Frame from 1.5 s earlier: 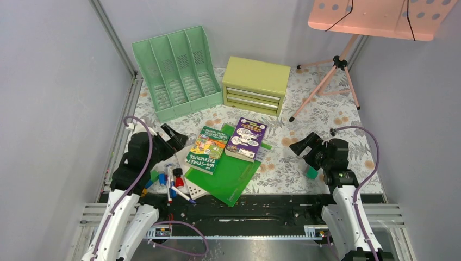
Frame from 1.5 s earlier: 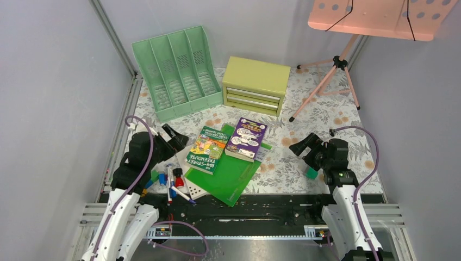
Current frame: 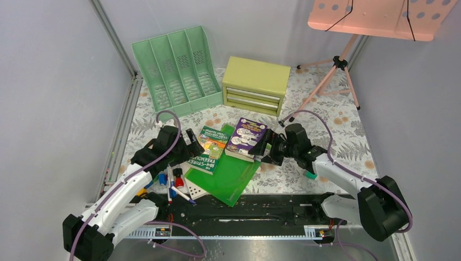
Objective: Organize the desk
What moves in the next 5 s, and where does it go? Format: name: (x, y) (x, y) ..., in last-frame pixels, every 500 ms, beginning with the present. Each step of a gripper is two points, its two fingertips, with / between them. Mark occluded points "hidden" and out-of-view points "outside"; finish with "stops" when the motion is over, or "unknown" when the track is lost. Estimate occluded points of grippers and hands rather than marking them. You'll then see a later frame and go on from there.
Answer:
purple book: (246, 139) (246, 139) (246, 139) (245, 139) (244, 138) (245, 139) (251, 140) (255, 144) (257, 163) (255, 171) (256, 169)
robot's left gripper: (185, 158)/(203, 150) (202, 153)/(220, 147) (210, 151)/(224, 148) (211, 147)/(224, 145) (212, 149)/(226, 146) (212, 149)/(226, 146) (209, 150)/(223, 146) (206, 150)/(221, 147) (214, 157)/(228, 155) (228, 162)/(240, 162) (235, 166)/(246, 167)
robot's right gripper: (249, 152)/(261, 159) (256, 135)/(268, 145) (257, 130)/(266, 141) (256, 130)/(264, 141) (254, 128)/(258, 137) (256, 135)/(257, 138) (260, 131)/(262, 134) (266, 136)/(268, 138) (268, 155)/(270, 155) (267, 162)/(268, 163) (268, 160)/(268, 161)

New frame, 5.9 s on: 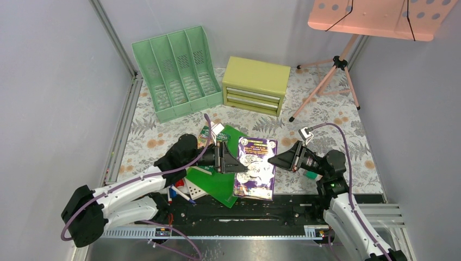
purple book: (256, 169) (256, 169) (256, 171) (241, 158) (241, 157) (241, 159) (243, 165) (246, 173) (246, 175) stops
robot's left gripper: (244, 168)/(248, 169) (245, 168)/(247, 169) (249, 169)/(250, 170) (233, 158)/(234, 159) (233, 157)/(234, 157) (226, 154)/(232, 155) (201, 146)/(218, 152) (218, 145)/(232, 160) (235, 147)/(246, 161) (239, 152)/(245, 161) (232, 161)/(236, 166)
robot's right gripper: (268, 159)/(268, 160) (268, 161)/(268, 161) (268, 162)/(268, 162) (269, 161)/(268, 161) (257, 169)/(256, 169) (253, 169)/(252, 169) (255, 176)/(255, 176) (259, 184)/(259, 183) (260, 185)/(260, 184) stops

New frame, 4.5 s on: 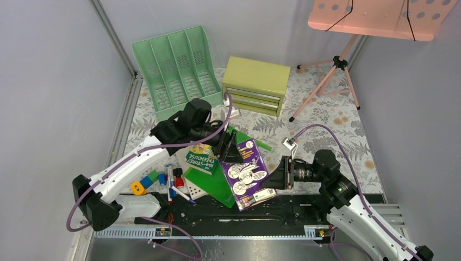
purple book: (248, 174) (248, 177) (249, 179) (249, 179) (246, 177) (237, 159) (222, 130) (200, 107) (176, 94) (164, 95) (158, 93)
robot's left gripper: (239, 152)/(244, 161) (232, 161)/(236, 167) (230, 164)/(233, 169) (230, 165)/(231, 167) (228, 166)/(230, 167) (224, 154)/(226, 155) (205, 130)/(208, 130) (181, 106)/(184, 105) (158, 97)/(162, 96) (152, 98)/(156, 97) (151, 96)/(155, 95)
robot's right gripper: (260, 184)/(260, 183) (261, 187)/(262, 185) (262, 187)/(262, 186) (262, 187)/(263, 186) (260, 182)/(267, 177) (263, 180)/(272, 176) stops

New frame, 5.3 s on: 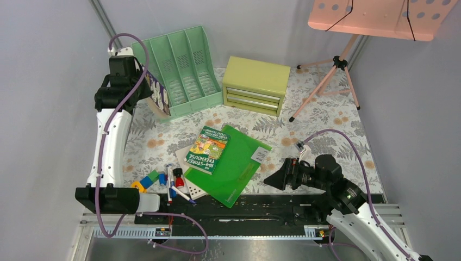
purple book: (154, 92) (151, 87) (151, 86) (152, 82) (153, 80) (155, 78) (156, 83) stops
robot's left gripper: (143, 90)/(147, 89) (139, 83)/(143, 82) (141, 81)/(145, 79) (142, 76)/(146, 74) (145, 77)/(149, 75) (146, 73)/(150, 72) (138, 73)/(157, 66) (138, 72)/(158, 63) (148, 90)/(168, 83) (174, 130)/(189, 122) (178, 153)/(193, 142)

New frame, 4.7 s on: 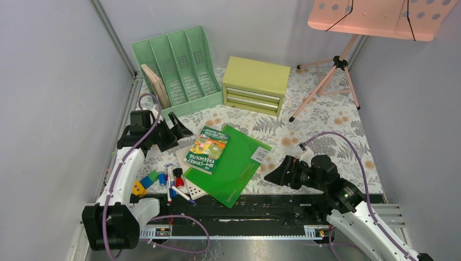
green Treehouse book: (207, 150) (208, 150) (208, 149) (214, 150) (222, 152) (229, 155) (236, 161) (241, 167) stops
green plastic folder: (228, 166) (228, 166) (228, 166) (231, 166) (235, 166) (237, 167) (239, 169) (242, 173) stops
robot's left gripper: (178, 143)/(192, 133) (178, 156)/(192, 146) (186, 158)/(196, 152) (195, 156)/(196, 155) (208, 160)/(209, 160) (218, 166)/(218, 166) (223, 173)/(224, 173) (227, 180)/(231, 180) (219, 177)/(232, 178) (224, 180)/(233, 178) (228, 180)/(232, 179)
robot's right gripper: (265, 177)/(276, 180) (265, 178)/(276, 181) (265, 178)/(277, 181) (265, 179)/(276, 182) (265, 180)/(277, 184) (265, 180)/(277, 184) (264, 180)/(276, 184) (262, 178)/(275, 182) (258, 174)/(270, 178) (255, 175)/(267, 181) (252, 175)/(262, 181)

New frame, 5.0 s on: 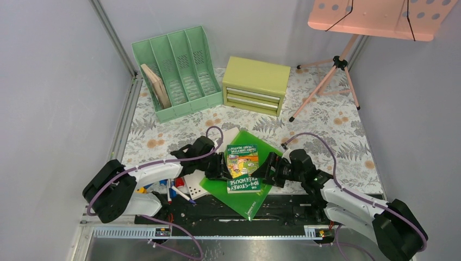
green Treehouse book: (243, 169) (244, 168) (245, 169) (244, 169) (245, 166) (250, 164) (251, 165) (249, 166) (249, 171) (249, 176) (251, 180)
robot's left gripper: (228, 180)/(232, 179) (229, 179)/(232, 179) (229, 178)/(232, 178) (229, 179)/(231, 178) (217, 171)/(227, 171) (216, 156)/(230, 158) (228, 161)/(241, 163) (239, 163)/(246, 165) (242, 164)/(244, 165) (243, 172)/(245, 173) (241, 171)/(246, 174)
robot's right gripper: (252, 175)/(263, 181) (247, 174)/(256, 181) (251, 178)/(256, 182) (250, 180)/(252, 182) (253, 177)/(255, 178) (260, 177)/(262, 177) (260, 181)/(261, 181) (260, 182)/(261, 182) (259, 182)/(261, 181) (255, 173)/(260, 170) (255, 169)/(256, 168)

